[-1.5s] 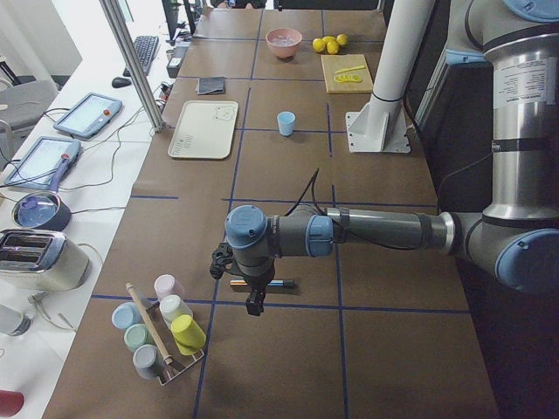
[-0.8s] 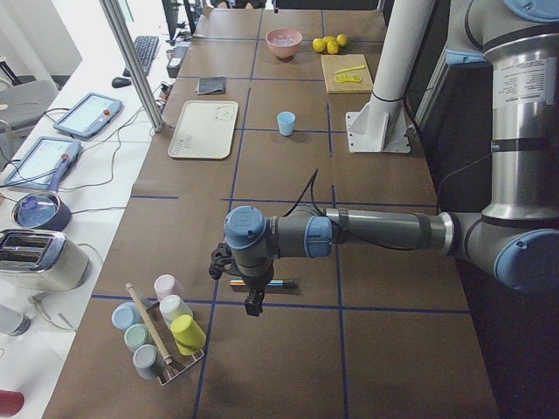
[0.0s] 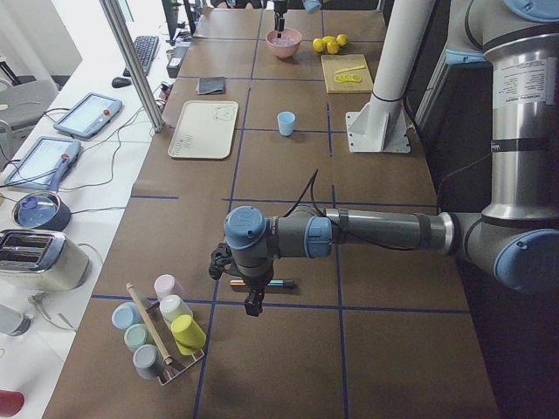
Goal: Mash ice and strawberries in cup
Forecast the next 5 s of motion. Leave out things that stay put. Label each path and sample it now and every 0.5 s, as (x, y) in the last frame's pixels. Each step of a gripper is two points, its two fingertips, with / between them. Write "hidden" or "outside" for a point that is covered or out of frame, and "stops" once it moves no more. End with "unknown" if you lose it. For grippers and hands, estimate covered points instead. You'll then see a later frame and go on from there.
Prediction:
robot's right gripper: (279, 39)/(276, 33) (284, 46)/(282, 39) (286, 48)/(284, 41) (287, 48)/(285, 43) (286, 46)/(285, 45) (278, 42)/(277, 40) (271, 62)/(271, 60) (276, 92)/(276, 90) (283, 111)/(283, 109) (286, 115)/(286, 113) (289, 119)/(290, 109)

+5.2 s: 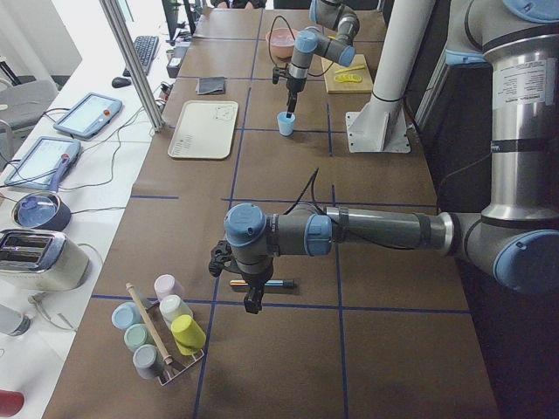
robot's right gripper: (288, 118)/(289, 107) (275, 106)/(276, 95) (263, 75)/(261, 64) (265, 40)/(262, 31) (277, 32)/(274, 24) (283, 36)/(279, 28) (290, 41)/(286, 33) (292, 42)/(289, 35) (291, 42)/(290, 38) (290, 41)/(289, 39) (280, 43)/(279, 41)

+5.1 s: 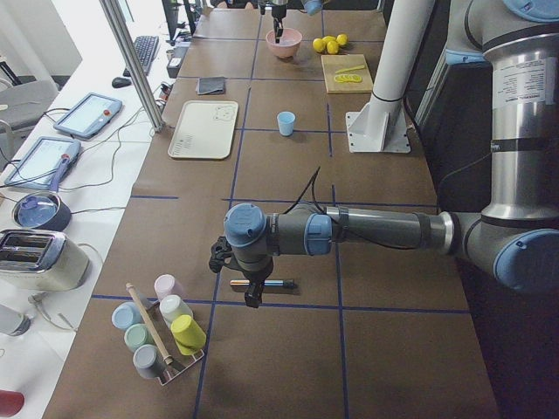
robot's right gripper: (278, 45)/(277, 43) (275, 72)/(274, 70) (281, 95)/(281, 92) (289, 111)/(289, 109) (290, 114)/(290, 108) (288, 113)/(289, 103) (271, 99)/(273, 88) (266, 72)/(265, 62) (277, 43)/(273, 35) (283, 37)/(280, 28) (282, 39)/(279, 30)

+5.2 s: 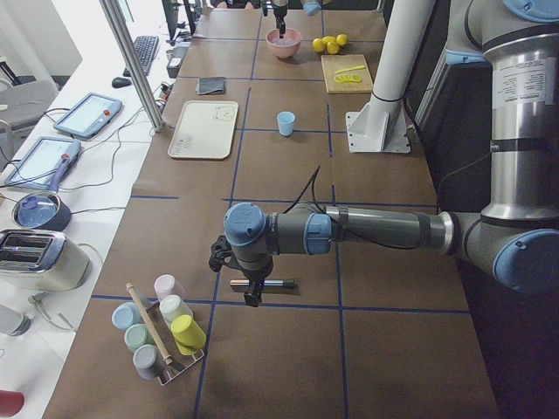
robot's right gripper: (282, 40)/(279, 31) (283, 43)/(280, 34) (283, 44)/(281, 37) (282, 42)/(281, 39) (271, 43)/(270, 41) (267, 72)/(267, 69) (272, 97)/(272, 95) (282, 113)/(282, 111) (285, 115)/(286, 112) (289, 119)/(290, 111) (286, 118)/(287, 105)

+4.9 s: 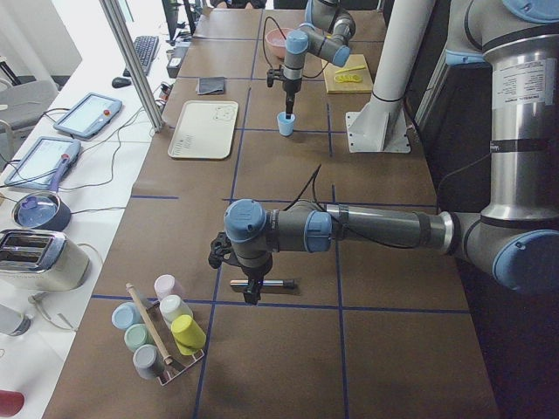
robot's left gripper: (257, 298)/(267, 267) (256, 295)/(266, 265) (246, 287)/(258, 258) (237, 281)/(251, 253) (234, 277)/(248, 249) (229, 272)/(242, 244) (234, 256)/(247, 230) (254, 240)/(262, 217) (264, 236)/(270, 215) (268, 243)/(274, 223) (270, 242)/(275, 222)
robot's right gripper: (288, 119)/(289, 106) (268, 103)/(270, 91) (255, 67)/(254, 57) (269, 31)/(265, 22) (286, 8)/outside (295, 4)/outside stops

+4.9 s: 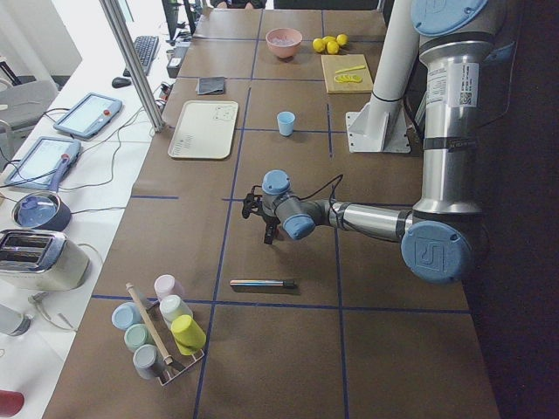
red strawberry: (274, 232) (274, 232) (273, 213) (272, 181) (270, 149) hidden hidden hidden hidden hidden hidden
robot's left gripper: (270, 242)/(275, 222) (272, 238)/(275, 228) (273, 230)/(275, 223) (265, 193)/(267, 187) (261, 149)/(262, 143) (275, 127)/(275, 122) (284, 116)/(284, 112) (287, 113)/(287, 108) (287, 114)/(287, 101) (283, 127)/(286, 114) (260, 167)/(267, 151)

